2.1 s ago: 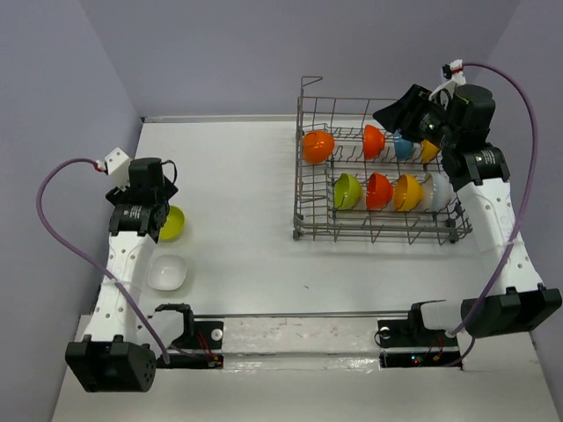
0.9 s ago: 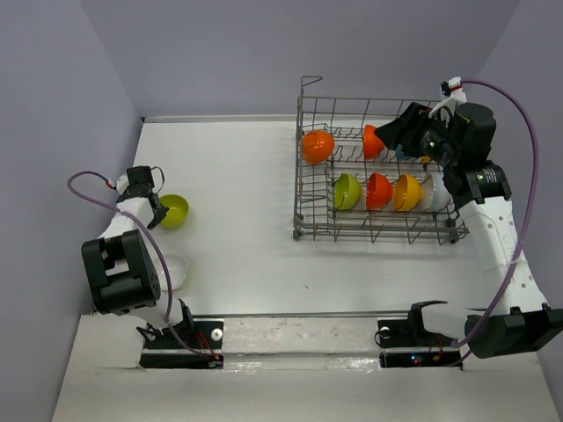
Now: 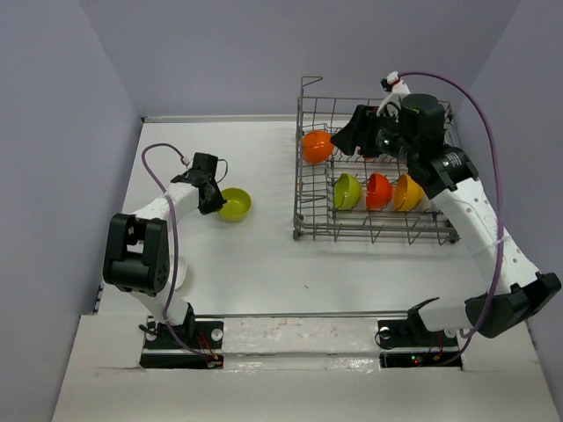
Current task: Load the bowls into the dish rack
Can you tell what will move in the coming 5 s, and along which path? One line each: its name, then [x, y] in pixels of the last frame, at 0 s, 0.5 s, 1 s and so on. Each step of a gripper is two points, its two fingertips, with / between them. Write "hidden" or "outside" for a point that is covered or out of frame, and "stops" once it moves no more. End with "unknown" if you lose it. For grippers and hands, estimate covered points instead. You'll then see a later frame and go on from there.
round lime-green bowl: [233, 205] [232, 206] [232, 206] [232, 206] [232, 206] [234, 205] [236, 200] [271, 161] [356, 96] [350, 120] [334, 138]
robot's left gripper: [217, 209]/[217, 209] [211, 218]/[226, 212] [157, 170]/[172, 157] [141, 162]/[156, 148] [140, 157]/[155, 143] [142, 157]/[158, 143] [143, 157]/[158, 144] [146, 152]/[161, 140] [225, 143]/[241, 136] [283, 155]/[300, 152] [299, 168]/[314, 167]
robot's right gripper: [330, 138]/[346, 138] [293, 140]/[311, 137] [248, 165]/[267, 156] [224, 205]/[238, 194] [217, 217]/[230, 205] [221, 224]/[229, 215] [224, 214]/[224, 214] [226, 146]/[226, 146] [341, 94]/[341, 94] [339, 111]/[339, 111] [328, 132]/[328, 132]

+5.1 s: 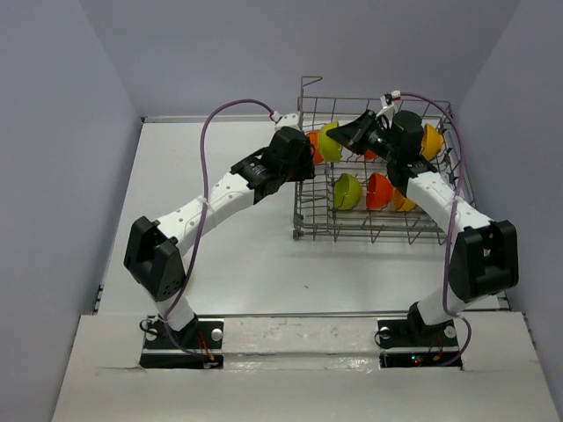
round lime-green bowl: [331, 142] [318, 153] [312, 164] [311, 167] [311, 174] [312, 178] [318, 178] [322, 180] [323, 179] [325, 181] [322, 186]
robot's right gripper: [327, 133]/[327, 133] [317, 144]/[317, 144] [308, 156]/[308, 156] [307, 157]/[307, 157] [308, 164]/[308, 164] [311, 168]/[311, 168] [320, 168]/[321, 169] [327, 167]/[328, 168] [333, 167]/[334, 167] [338, 165]/[339, 166] [343, 172]/[344, 173]

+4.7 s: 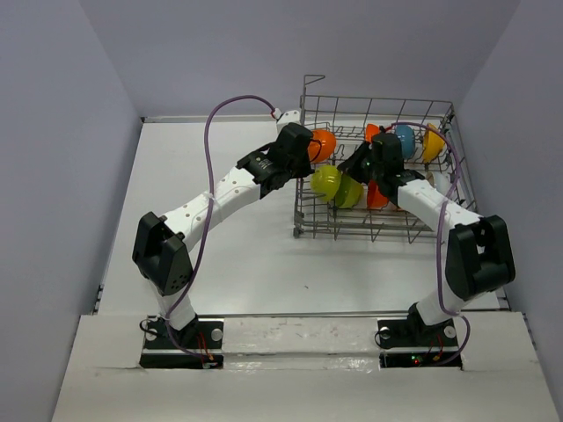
round lime-green bowl: [325, 182] [320, 188] [318, 189] [318, 189] [318, 189] [318, 189] [318, 189] [318, 189] [318, 194] [318, 199] [318, 202]
robot's right gripper: [341, 167]/[342, 167] [344, 172]/[345, 173] [339, 167]/[343, 168] [325, 182]/[325, 182] [320, 188]/[320, 188] [320, 184]/[320, 184] [313, 170]/[313, 170] [313, 162]/[313, 162] [313, 167]/[313, 167] [317, 179]/[317, 179] [319, 180]/[319, 180]

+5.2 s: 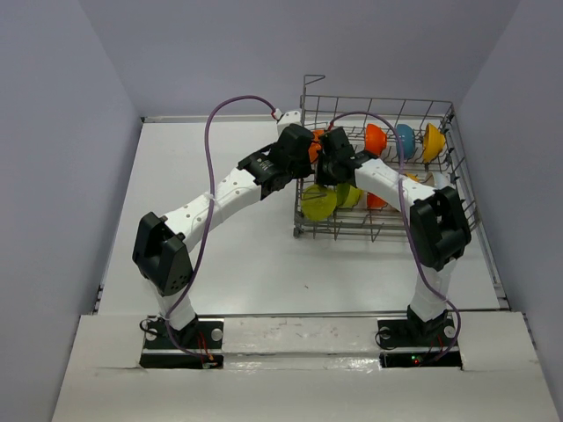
square green bowl with white interior: hidden hidden hidden [167, 273] [167, 273] [167, 273] [167, 273] [167, 273] [167, 273] [170, 274] [189, 260]
robot's left gripper: [307, 166]/[307, 166] [307, 166]/[307, 165] [305, 168]/[315, 168] [290, 149]/[311, 147] [173, 144]/[194, 132] [133, 169]/[154, 154] [122, 174]/[142, 158] [128, 172]/[148, 156] [128, 172]/[149, 156] [129, 172]/[149, 157] [135, 173]/[156, 158]
robot's right gripper: [319, 181]/[319, 181] [320, 189]/[320, 189] [318, 171]/[318, 171] [322, 144]/[332, 145] [291, 138]/[309, 137] [220, 231]/[235, 222] [184, 251]/[198, 240] [182, 261]/[195, 251] [174, 260]/[187, 251] [179, 266]/[183, 263] [193, 250]/[194, 249]

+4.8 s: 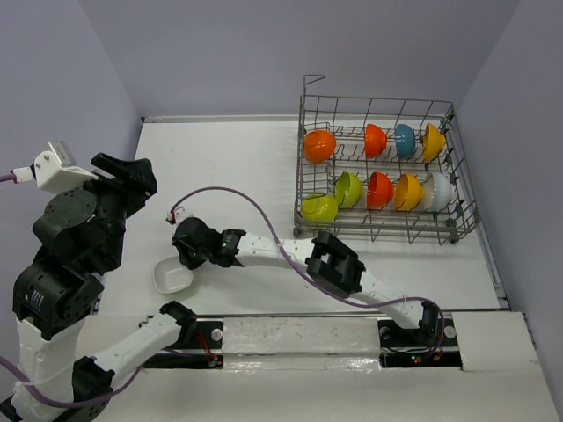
square green bowl with white interior: [173, 275] [212, 237] [229, 232] [231, 232] [232, 232] [232, 232] [232, 232] [234, 234] [260, 177] [360, 113] [347, 142]
robot's left gripper: [130, 172]/[151, 157] [140, 172]/[161, 158] [143, 172]/[163, 159] [144, 172]/[165, 159] [143, 170]/[164, 157] [143, 169]/[164, 157] [143, 169]/[164, 157] [143, 169]/[164, 157] [143, 168]/[163, 156] [166, 156]/[187, 145] [198, 153]/[219, 145]
robot's right gripper: [183, 260]/[184, 260] [225, 225]/[225, 225] [243, 221]/[245, 220] [246, 221]/[256, 217] [226, 210]/[236, 205] [211, 240]/[220, 234] [215, 246]/[223, 240] [221, 244]/[221, 244] [216, 217]/[216, 217] [355, 103]/[355, 103] [345, 128]/[345, 128]

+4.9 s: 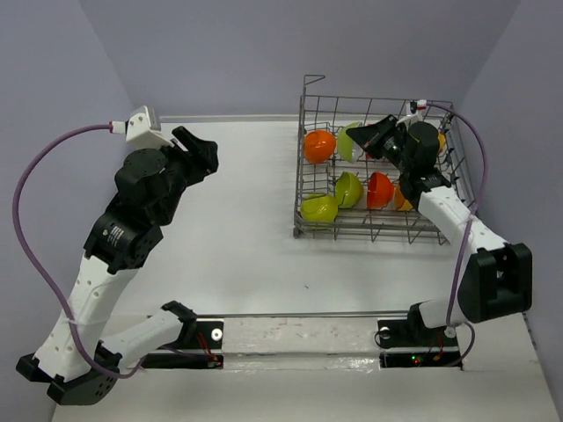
square green bowl with white interior: [350, 142] [336, 142] [325, 146] [319, 153] [316, 154] [314, 157] [314, 163] [316, 166] [318, 167] [319, 169] [320, 172]
robot's left gripper: [194, 151]/[215, 143] [204, 155]/[225, 147] [212, 155]/[233, 148] [223, 155]/[243, 148] [226, 154]/[246, 148] [227, 154]/[247, 148] [229, 154]/[248, 148] stops
robot's right gripper: [345, 131]/[345, 131] [337, 124]/[337, 124] [331, 134]/[331, 134] [324, 138]/[324, 138] [316, 145]/[316, 145] [312, 148]/[312, 148] [314, 152]/[314, 152] [316, 155]/[316, 155] [317, 155]/[317, 155] [319, 157]/[319, 157] [321, 160]/[321, 160]

